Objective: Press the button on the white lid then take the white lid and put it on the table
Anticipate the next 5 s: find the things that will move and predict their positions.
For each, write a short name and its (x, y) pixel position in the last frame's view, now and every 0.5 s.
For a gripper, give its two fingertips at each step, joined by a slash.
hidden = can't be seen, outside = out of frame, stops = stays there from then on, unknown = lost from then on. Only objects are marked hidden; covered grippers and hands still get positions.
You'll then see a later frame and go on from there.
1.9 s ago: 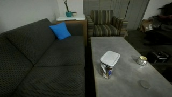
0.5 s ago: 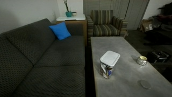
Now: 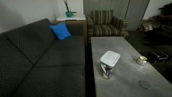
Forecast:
gripper: outside outside outside outside outside outside outside (117, 13)/(122, 11) (115, 21)/(121, 19) (115, 22)/(117, 22) (115, 29)/(114, 32)

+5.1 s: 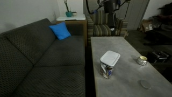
gripper: (114, 31)/(114, 35) (112, 42)/(111, 47) (112, 41)/(110, 46) (113, 42)/(112, 48) (112, 50)/(110, 54) (109, 51)/(109, 52) (110, 55)/(110, 55) (113, 59)/(113, 59) (111, 58)/(111, 58) (111, 56)/(111, 57) (114, 51)/(114, 51)

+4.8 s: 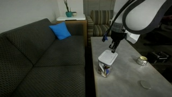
gripper: (113, 52)/(113, 52) (112, 50)/(112, 51) (107, 52)/(107, 52) (106, 52)/(106, 52) (108, 56)/(108, 56) (109, 56)/(109, 56) (109, 57)/(109, 57) (109, 57)/(109, 57) (110, 60)/(110, 60) (111, 60)/(111, 60) (110, 54)/(109, 57)

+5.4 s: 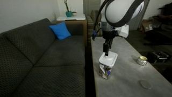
white lid: (108, 59) (108, 59) (108, 59) (108, 59) (108, 59) (108, 59) (107, 59) (107, 59) (108, 59) (109, 57) (119, 62)
gripper: (109, 49)/(107, 55) (110, 50)/(107, 57) (110, 52)/(107, 59) (109, 52)/(106, 59) (109, 54)/(106, 61) (108, 55)/(105, 61) (108, 55)/(106, 59) (108, 55)/(106, 59) (108, 54)/(106, 58) (109, 52)/(107, 56) (117, 54)/(116, 59)

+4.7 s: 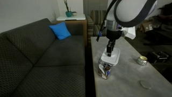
white lid: (111, 57) (127, 66) (138, 78) (137, 86) (133, 89) (131, 88) (130, 86) (128, 82) (124, 79) (122, 78) (121, 77)
gripper: (111, 51)/(109, 55) (125, 60)/(125, 65) (136, 70)/(136, 76) (135, 80)/(135, 87) (132, 83)/(130, 89) (132, 83)/(127, 87) (132, 81)/(126, 84) (130, 79)/(124, 81) (126, 77)/(121, 78) (124, 75)/(118, 76) (123, 74)/(117, 76)

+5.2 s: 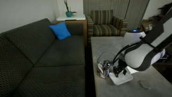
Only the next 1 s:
gripper: (124, 74)/(117, 76) (126, 75)/(117, 78) (130, 73)/(120, 77)

